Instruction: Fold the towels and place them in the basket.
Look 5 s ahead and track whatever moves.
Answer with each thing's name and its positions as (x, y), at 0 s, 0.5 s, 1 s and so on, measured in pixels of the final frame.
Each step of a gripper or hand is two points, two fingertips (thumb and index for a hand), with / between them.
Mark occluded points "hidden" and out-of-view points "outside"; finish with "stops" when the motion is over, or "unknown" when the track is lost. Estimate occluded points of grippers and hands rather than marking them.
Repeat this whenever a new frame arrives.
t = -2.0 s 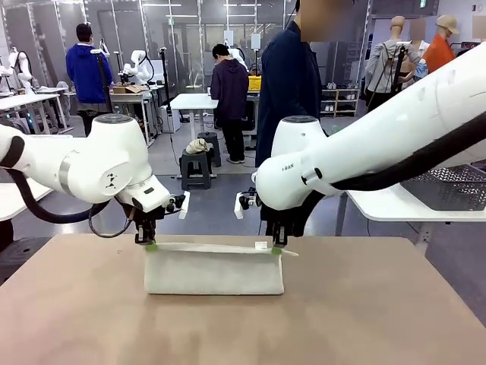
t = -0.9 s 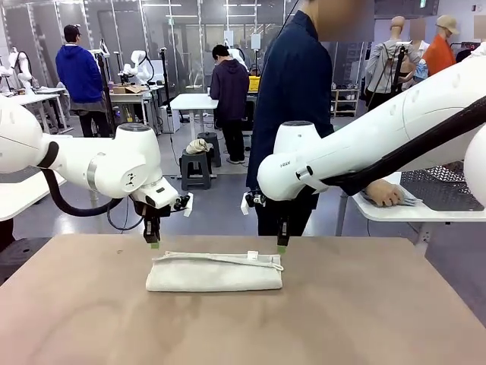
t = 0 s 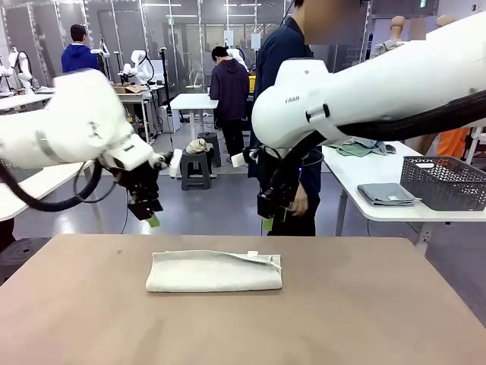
green towel: (354, 148) hidden hidden hidden hidden (352, 108) (346, 132) (342, 147) (341, 151) (340, 155) hidden
hand on the left: (305, 207)/(298, 215) outside (334, 194)/(330, 203) outside outside outside (362, 118)/(363, 129) (361, 125)/(361, 135) (358, 137)/(359, 146) (356, 148)/(356, 156) outside
hand on the right: outside outside outside outside outside (352, 73)/(356, 81) (344, 99)/(347, 105) outside outside outside outside
robot's left gripper: (155, 224)/(160, 210) (119, 221)/(124, 206) (102, 221)/(110, 206) (93, 222)/(102, 208) stops
robot's right gripper: (280, 220)/(267, 228) (291, 230)/(271, 227) (293, 233)/(273, 228) (293, 232)/(272, 227) (293, 237)/(273, 232) (293, 257)/(273, 253) (294, 266)/(276, 263) (287, 270)/(269, 267) (284, 273)/(266, 270) (280, 274)/(271, 272) (277, 274)/(275, 273)

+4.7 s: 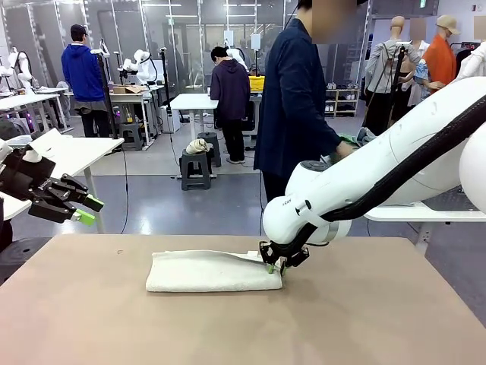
cream towel: (215, 272) (226, 272) (237, 271) (242, 270) (235, 268) (222, 268) (218, 269) (213, 269) stops
green towel: (339, 157) hidden hidden hidden hidden hidden hidden hidden hidden (381, 189) (384, 189)
hand on the left: (355, 153)/(355, 160) outside outside outside outside outside outside outside outside (289, 230)/(283, 232) (308, 221)/(301, 224)
hand on the right: outside outside outside outside outside outside outside outside outside (393, 192)/(406, 187) (371, 170)/(379, 167)
robot's right gripper: (277, 273)/(274, 273) (277, 274)/(276, 274) (285, 270)/(284, 269) (303, 256)/(302, 256) (270, 237)/(269, 237) (215, 248)/(214, 248) (195, 260)/(194, 260) (195, 262)/(180, 259) (196, 251)/(174, 246) (241, 236)/(213, 231) (255, 240)/(226, 235)

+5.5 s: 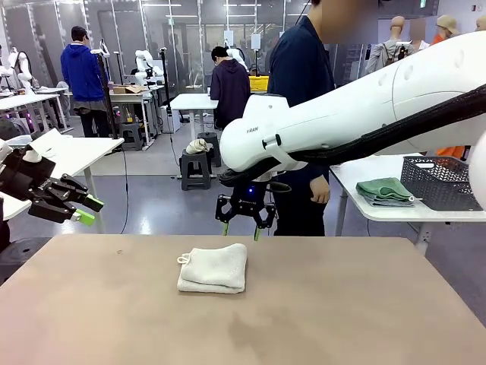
cream towel: (213, 269) (213, 269) (213, 269) (213, 269) (213, 269) (213, 269) (213, 269) (212, 270) (212, 271) (247, 269) (304, 266)
light blue towel: hidden hidden hidden hidden hidden hidden hidden (371, 128) (357, 126) (332, 134) (306, 149)
hand on the left: (328, 199)/(322, 202) (327, 199)/(320, 203) outside outside outside outside (292, 171)/(287, 176) (294, 170)/(290, 176) (281, 172)/(276, 178) (273, 169)/(268, 174) (277, 159)/(273, 164)
hand on the right: outside outside outside outside (320, 143)/(327, 141) (337, 138)/(345, 136) (354, 133)/(363, 131) (365, 120)/(374, 114) (358, 101)/(366, 94) (333, 101)/(341, 98) (304, 115)/(310, 118)
robot's right gripper: (254, 239)/(226, 233) (254, 239)/(226, 233) (255, 253)/(226, 248) (256, 266)/(229, 260) (256, 270)/(230, 264) (253, 274)/(230, 268) (239, 272)/(234, 271) (237, 271)/(235, 270) (236, 271)/(235, 271) (237, 270)/(236, 270) (291, 262)/(289, 262)

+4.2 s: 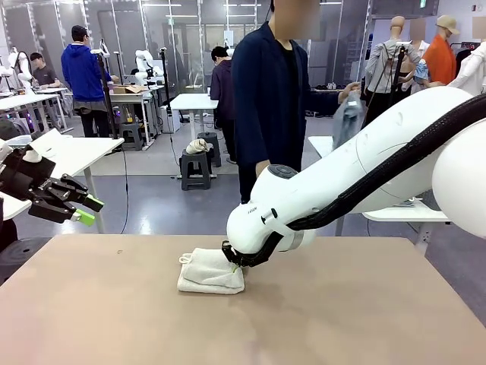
cream towel: (212, 271) (270, 268) (328, 265) (374, 260) (380, 259) (383, 261) stops
light blue towel: (348, 125) (322, 140) (296, 155) (280, 166) (276, 171) (260, 177) (247, 189) (236, 202) (233, 209) (237, 213) (241, 217)
hand on the left: (270, 175)/(266, 180) (275, 165)/(270, 170) (279, 155)/(275, 160) (276, 157)/(270, 161) (267, 148)/(269, 159) (246, 154)/(248, 165) (229, 166)/(229, 175) (214, 178)/(212, 185) (209, 183)/(206, 189) stops
hand on the right: (351, 93)/(359, 87) (322, 107)/(329, 106) (292, 120)/(298, 125) (275, 130)/(279, 138) (274, 142)/(277, 148) (250, 143)/(256, 147) (248, 156)/(253, 161) (252, 173)/(256, 178) (259, 182)/(262, 188) (267, 186)/(269, 192) (276, 191)/(276, 196)
robot's right gripper: (236, 271)/(235, 271) (248, 263)/(246, 263) (327, 262)/(326, 262) (398, 254)/(396, 253) (405, 254)/(397, 253) (413, 247)/(393, 245) (427, 215)/(398, 214) (426, 159)/(390, 156) (423, 154)/(386, 150) stops

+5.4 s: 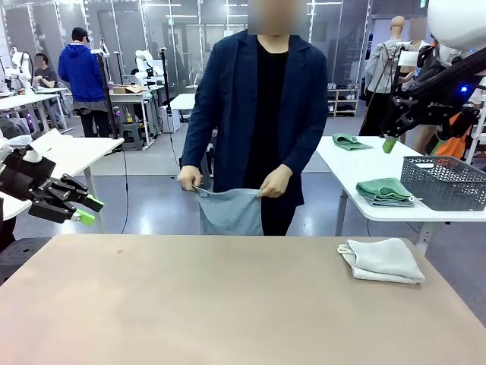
light blue towel: (230, 219) (215, 181) (218, 313) (217, 303) (217, 297) stops
hand on the left: (197, 186)/(194, 191) (153, 112)/(146, 126) (165, 247)/(166, 267) (168, 245)/(172, 259) (180, 233)/(185, 245) (199, 214)/(204, 226) (280, 193)/(277, 202) (305, 202)/(299, 208) (324, 214)/(314, 218) (330, 216)/(318, 219) (333, 211)/(320, 214)
hand on the right: (260, 189)/(260, 196) (276, 122)/(287, 132) (282, 246)/(281, 265) (279, 246)/(274, 260) (288, 232)/(286, 245) (306, 210)/(308, 222) (295, 191)/(298, 199) outside outside outside outside
robot's left gripper: (93, 222)/(101, 209) (93, 222)/(101, 209) (93, 222)/(101, 209) (93, 222)/(101, 209) (93, 222)/(101, 209) (93, 222)/(101, 209) (107, 213)/(116, 199) (145, 236)/(153, 222) (152, 265)/(159, 252) (142, 273)/(148, 258) (135, 273)/(142, 257)
robot's right gripper: (424, 154)/(386, 151) (424, 154)/(386, 151) (424, 154)/(386, 151) (424, 154)/(386, 151) (424, 154)/(386, 151) (424, 154)/(386, 151) (395, 148)/(362, 149) (330, 166)/(312, 179) (291, 209)/(290, 229) (284, 243)/(287, 265) (284, 251)/(287, 272)

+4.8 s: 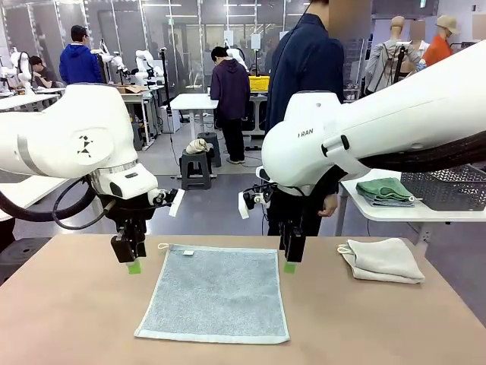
green towel: hidden hidden hidden hidden (348, 134) (355, 147) (352, 154) (371, 141) (377, 144) (364, 163) (358, 163)
hand on the left: (333, 211)/(320, 214) outside outside outside (360, 125)/(360, 134) (371, 118)/(369, 128) (371, 139)/(369, 151) (396, 118)/(394, 128) (387, 129)/(384, 139) (357, 160)/(353, 171) (349, 161)/(344, 171)
hand on the right: outside outside outside outside (349, 101)/(349, 106) (351, 110)/(355, 114) (351, 116)/(354, 122) (369, 104)/(375, 110) outside outside outside
robot's left gripper: (136, 272)/(143, 257) (134, 274)/(141, 258) (135, 275)/(142, 259) (134, 304)/(142, 285) (128, 331)/(137, 311) (131, 344)/(141, 323) (133, 347)/(148, 317) (134, 346)/(150, 311) (134, 347)/(150, 312) (134, 351)/(150, 317) (136, 351)/(151, 316)
robot's right gripper: (284, 251)/(287, 273) (283, 250)/(287, 271) (280, 251)/(284, 273) (273, 278)/(275, 303) (276, 306)/(276, 333) (278, 317)/(278, 345) (277, 321)/(278, 350) (276, 321)/(277, 350) (276, 319)/(277, 351) (276, 320)/(278, 354) (280, 324)/(280, 359)

